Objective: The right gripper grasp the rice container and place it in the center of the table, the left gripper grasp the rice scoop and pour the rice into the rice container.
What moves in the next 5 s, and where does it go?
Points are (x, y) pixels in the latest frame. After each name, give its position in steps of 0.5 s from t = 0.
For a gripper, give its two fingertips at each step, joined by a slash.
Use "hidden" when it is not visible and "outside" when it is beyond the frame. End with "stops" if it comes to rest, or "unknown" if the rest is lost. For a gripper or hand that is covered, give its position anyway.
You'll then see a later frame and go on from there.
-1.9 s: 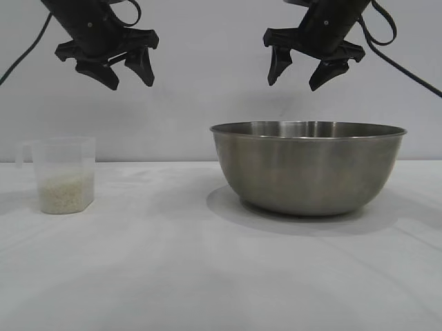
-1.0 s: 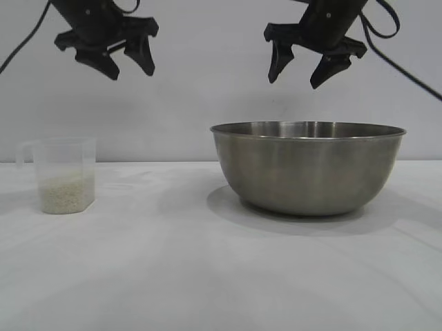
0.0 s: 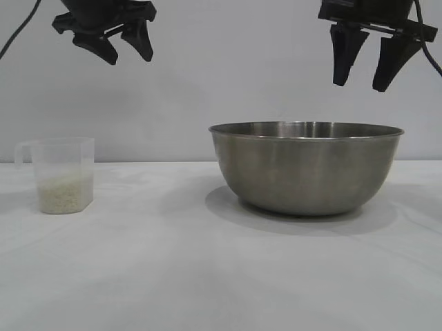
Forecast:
stainless steel bowl: (307, 167) (307, 167) (305, 167) (279, 168) (267, 169) stops
right gripper: (338, 85)/(379, 91) (366, 139)/(410, 145) (384, 156)/(392, 158) (356, 157)/(362, 159) (331, 153)/(353, 158) (326, 75)/(374, 85) (346, 96)/(394, 99) (412, 59)/(441, 62) outside outside outside

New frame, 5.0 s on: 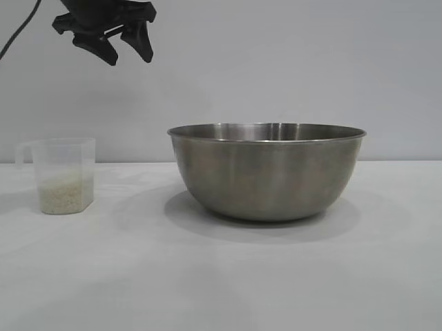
clear plastic measuring cup: (63, 175) (63, 175) (63, 175) (63, 175) (63, 175) (63, 175) (63, 175) (63, 175) (64, 175) (77, 175) (101, 172)
left gripper: (114, 65)/(149, 61) (95, 58)/(133, 57) (58, 46)/(101, 49) (17, 58)/(68, 58) (1, 88)/(28, 86) outside (0, 190)/(3, 167) (17, 190)/(23, 170) (34, 189)/(42, 173) (55, 173)/(62, 163) (87, 157)/(92, 152)

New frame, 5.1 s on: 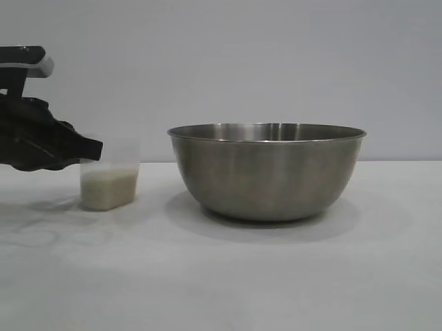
clear plastic measuring cup: (108, 172) (140, 101) (175, 40) (211, 61) (228, 71) (244, 58) (232, 18) (164, 45) (111, 103) (94, 154) (85, 172)
left gripper: (95, 153)/(100, 150) (121, 81)/(127, 78) (153, 17)/(158, 13) (209, 31)/(216, 27) (244, 41)/(252, 35) (266, 34)/(275, 29) (236, 7)/(244, 6) (165, 28)/(172, 25) (109, 88)/(117, 85) (90, 140)/(97, 138) (77, 158)/(85, 156)

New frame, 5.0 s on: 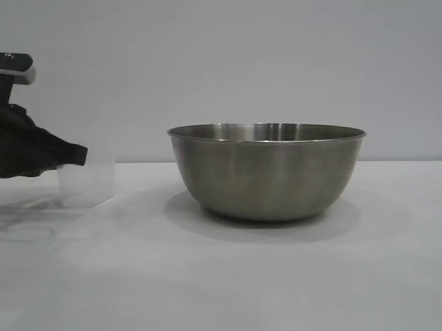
left gripper: (77, 158)/(85, 156) (44, 176)/(55, 166) (0, 68)/(14, 62) outside outside outside outside outside outside outside outside

